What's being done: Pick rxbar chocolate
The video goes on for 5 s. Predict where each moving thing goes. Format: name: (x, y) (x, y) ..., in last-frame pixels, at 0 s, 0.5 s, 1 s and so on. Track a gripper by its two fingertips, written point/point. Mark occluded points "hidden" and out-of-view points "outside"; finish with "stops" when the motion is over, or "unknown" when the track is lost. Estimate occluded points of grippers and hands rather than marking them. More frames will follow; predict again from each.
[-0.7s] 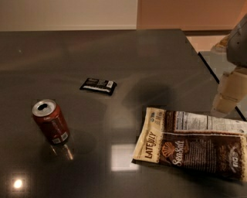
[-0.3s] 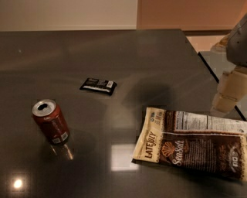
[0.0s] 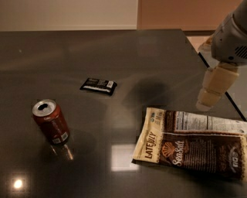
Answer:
black chocolate RXBAR: (98, 86) (98, 86) (98, 86) (98, 86) (98, 86) (98, 86) (98, 86) (97, 87) (97, 87) (98, 84) (100, 77)
robot gripper: (202, 107)/(201, 49) (169, 96)/(172, 48) (142, 90)/(149, 49) (122, 89)/(130, 52) (109, 92)/(117, 60) (103, 97)/(110, 66) (96, 102)/(103, 72) (94, 98)/(99, 77) (94, 95)/(98, 80) (96, 90)/(99, 79) (99, 83)/(102, 71)

